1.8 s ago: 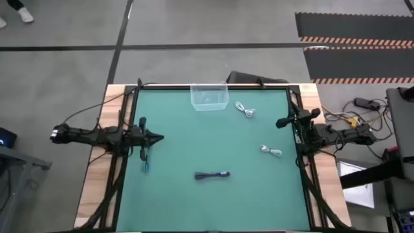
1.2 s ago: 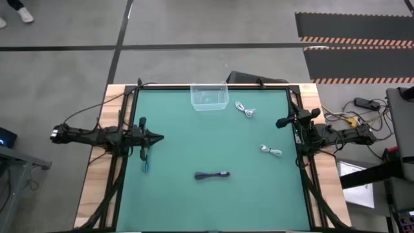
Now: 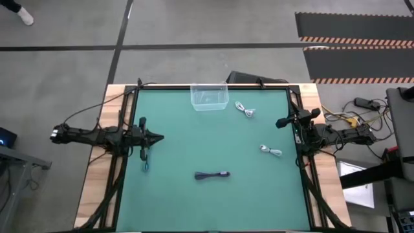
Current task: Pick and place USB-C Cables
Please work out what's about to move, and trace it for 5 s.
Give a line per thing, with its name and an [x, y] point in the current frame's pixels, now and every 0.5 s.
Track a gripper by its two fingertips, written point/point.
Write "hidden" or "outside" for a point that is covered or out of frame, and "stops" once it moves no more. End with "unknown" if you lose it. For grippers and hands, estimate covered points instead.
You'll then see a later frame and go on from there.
left gripper: [164, 136]/[164, 138] [164, 136]/[164, 138] [164, 135]/[164, 137] [154, 126]/[154, 128] [146, 120]/[147, 122] [145, 117]/[145, 119] [161, 117]/[161, 119] [182, 120]/[182, 122] [196, 127]/[196, 129] [200, 140]/[200, 142] [204, 153]/[204, 156]
right gripper: [290, 102]/[292, 101] [290, 102]/[292, 101] [286, 103]/[288, 102] [279, 106]/[281, 105] [275, 107]/[277, 106] stops

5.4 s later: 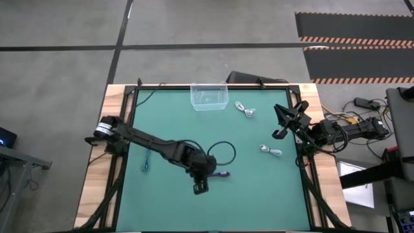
dark purple bundled cable: [212, 175] [212, 175] [212, 175] [212, 175] [212, 175] [212, 175] [212, 175] [212, 175] [212, 174] [210, 170] [212, 166]
left gripper: [208, 164]/[207, 166] [208, 167]/[207, 173] [210, 169]/[210, 178] [210, 170]/[210, 179] [210, 168]/[211, 178] [209, 169]/[209, 179] [209, 170]/[208, 179] [208, 170]/[208, 177] [208, 172]/[208, 175] [206, 168]/[206, 171] [208, 164]/[208, 167]

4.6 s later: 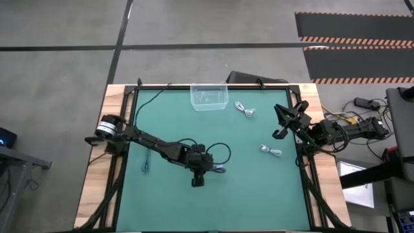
dark purple bundled cable: [210, 169] [213, 165] [216, 156] [218, 140] [215, 114] [212, 95] [209, 82] [208, 79] [208, 79] [210, 78] [212, 81]
left gripper: [206, 167]/[205, 170] [209, 163]/[208, 166] [212, 154]/[212, 157] [214, 138]/[213, 142] [211, 112]/[211, 115] [208, 93]/[208, 97] [205, 81]/[205, 84] [204, 77]/[205, 81] [204, 78]/[205, 82] [206, 78]/[207, 81] [207, 81]/[208, 84]
right gripper: [274, 106]/[276, 104] [272, 115]/[273, 112] [272, 115]/[273, 112] [272, 111]/[274, 109] stops

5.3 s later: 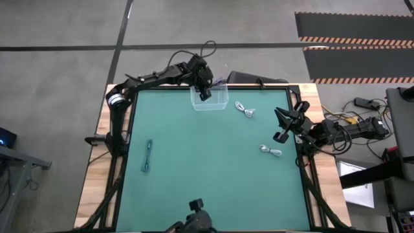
dark purple bundled cable: [212, 85] [211, 87] [211, 90] [211, 91] [211, 91] [210, 93] [209, 95] [209, 96] stops
left gripper: [207, 85]/[208, 87] [207, 87]/[208, 90] [207, 89]/[208, 92] [207, 89]/[208, 93] [207, 90]/[207, 93] [206, 92]/[207, 95] [205, 94]/[206, 97] stops

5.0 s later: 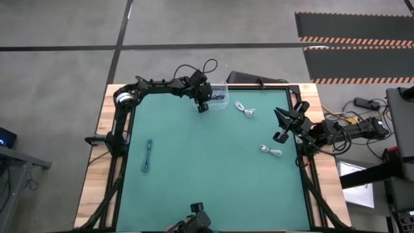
left gripper: [206, 97]/[206, 100] [205, 95]/[207, 102] [206, 91]/[208, 98] [208, 106]/[209, 112] [209, 134]/[209, 139] [204, 144]/[203, 148] [200, 141]/[199, 145] [195, 138]/[195, 142] [193, 134]/[193, 138] [194, 130]/[194, 134] [195, 126]/[195, 130]
right gripper: [274, 109]/[276, 107] [274, 109]/[276, 107] [274, 109]/[276, 107] [273, 110]/[275, 108] [271, 112]/[274, 109] [269, 118]/[271, 114] [268, 129]/[270, 125] [267, 141]/[269, 136] [267, 148]/[269, 142] [268, 151]/[271, 145] [269, 153]/[271, 147]

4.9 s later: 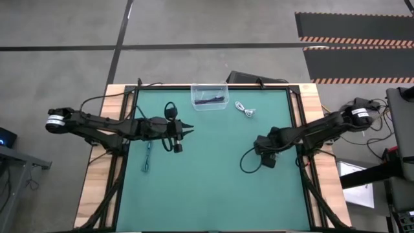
white bundled cable: hidden hidden hidden [243, 132] [228, 115] [222, 109] [220, 106] [219, 102] stops
left gripper: [195, 126]/[195, 130] [195, 125]/[195, 130] [196, 124]/[196, 129] [197, 113]/[198, 116] [199, 114]/[199, 118] [202, 113]/[202, 118] [207, 106]/[207, 112] [212, 99]/[212, 107] [211, 95]/[212, 105] [211, 94]/[212, 104] [219, 96]/[219, 106]
right gripper: [269, 153]/[272, 148] [268, 151]/[270, 147] [267, 149]/[268, 146] [242, 133]/[243, 131] [226, 116]/[227, 115] [219, 110]/[219, 108] [218, 107]/[218, 105] stops

